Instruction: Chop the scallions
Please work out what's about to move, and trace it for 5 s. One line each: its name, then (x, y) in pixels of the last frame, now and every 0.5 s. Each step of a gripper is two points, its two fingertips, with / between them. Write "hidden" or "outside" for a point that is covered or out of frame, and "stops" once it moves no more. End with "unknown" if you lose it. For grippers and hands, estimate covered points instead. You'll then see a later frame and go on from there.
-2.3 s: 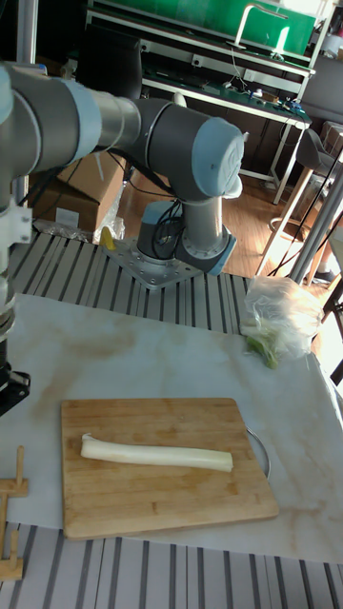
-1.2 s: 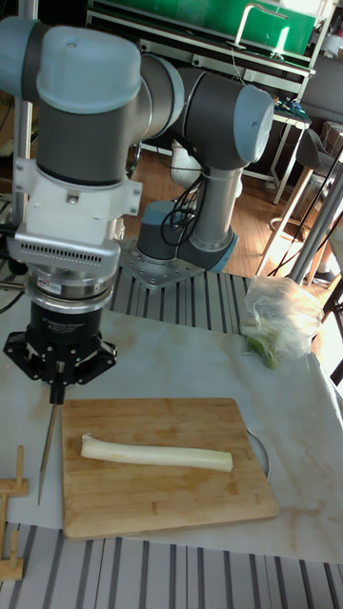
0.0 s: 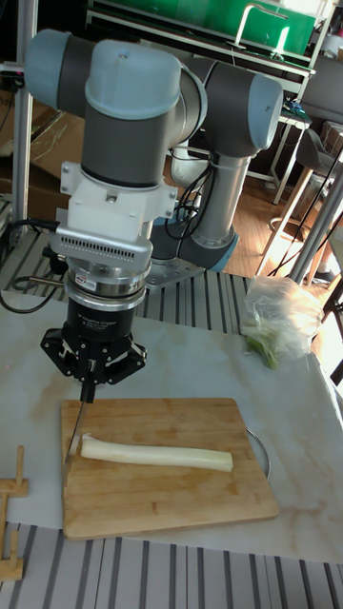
cleaver with black handle: (75, 436) (89, 436) (104, 436) (118, 436) (124, 438) (131, 441) (135, 440) (138, 439) (141, 437) (140, 437) (135, 443)
black robot gripper: (85, 386)/(93, 387) (96, 387)/(104, 388) (106, 387)/(115, 388) (117, 387)/(125, 389) (122, 390)/(131, 391) (128, 392)/(136, 393) (131, 392)/(140, 393) (135, 391)/(143, 392) (137, 389)/(145, 390) (134, 391)/(142, 391) (130, 397)/(138, 398)

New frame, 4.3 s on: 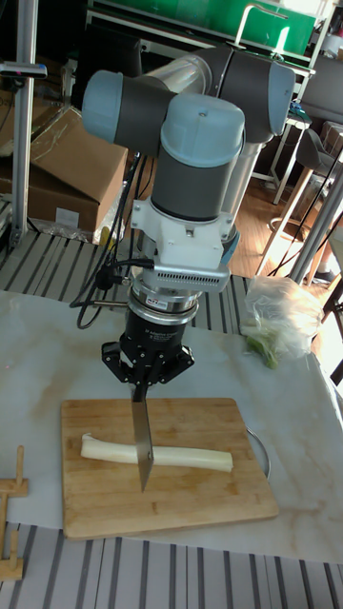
cleaver with black handle: (143, 435) (137, 441) (131, 446) (126, 452) (122, 456) (121, 457) (120, 457) (119, 458) stops
black robot gripper: (136, 388)/(144, 389) (132, 395)/(140, 395) (128, 401)/(136, 402) (124, 408)/(132, 409) (121, 412)/(129, 413) (120, 414)/(128, 415) (120, 415)/(127, 416) (119, 415)/(127, 417) stops

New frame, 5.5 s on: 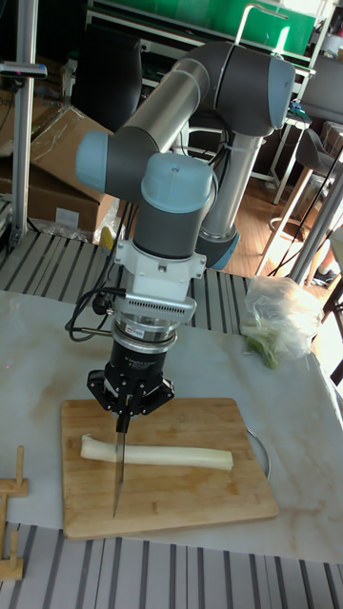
cleaver with black handle: (120, 461) (120, 462) (121, 463) (121, 465) (121, 466) (120, 468) (120, 469) (119, 471) stops
black robot gripper: (120, 419)/(127, 420) (120, 420)/(127, 421) (119, 421)/(127, 422) (119, 423)/(127, 424) (119, 424)/(127, 425) (119, 425)/(126, 427) (118, 427)/(126, 428) (118, 428)/(125, 429) stops

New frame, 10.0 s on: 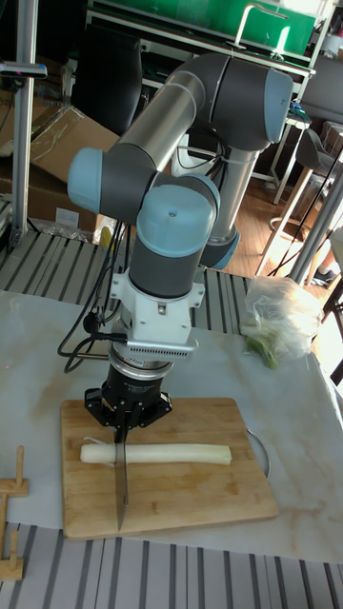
white scallion stalk: (156, 453) (156, 453) (156, 453) (157, 451) (158, 446) (159, 442) (159, 442) (158, 441) (157, 441) (156, 442) (158, 445)
cleaver with black handle: (122, 474) (121, 474) (121, 474) (122, 472) (124, 465) (125, 460) (125, 462) (124, 461) (124, 461) (124, 462) (125, 466)
black robot gripper: (117, 431)/(125, 432) (117, 432)/(125, 433) (117, 432)/(124, 433) (118, 430)/(125, 431) (120, 424)/(127, 425) (121, 420)/(129, 421) (121, 422)/(129, 423) (120, 421)/(128, 422) (120, 421)/(127, 422) (119, 422)/(127, 423) (120, 425)/(128, 426)

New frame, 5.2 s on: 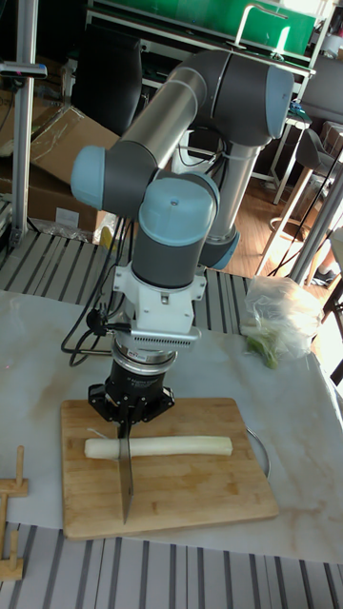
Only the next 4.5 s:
white scallion stalk: (158, 446) (157, 437) (156, 429) (155, 423) (155, 424) (156, 427) (156, 430) (160, 436) (161, 440) (161, 441)
cleaver with black handle: (125, 467) (126, 460) (126, 452) (126, 449) (125, 452) (126, 456) (126, 461) (130, 468) (132, 472) (132, 473)
black robot gripper: (121, 427)/(128, 428) (121, 420)/(128, 421) (121, 413)/(128, 414) (121, 410)/(128, 411) (121, 413)/(128, 414) (121, 417)/(129, 418) (122, 421)/(129, 422) (125, 427)/(132, 428) (126, 431)/(134, 432) (126, 433)/(134, 434)

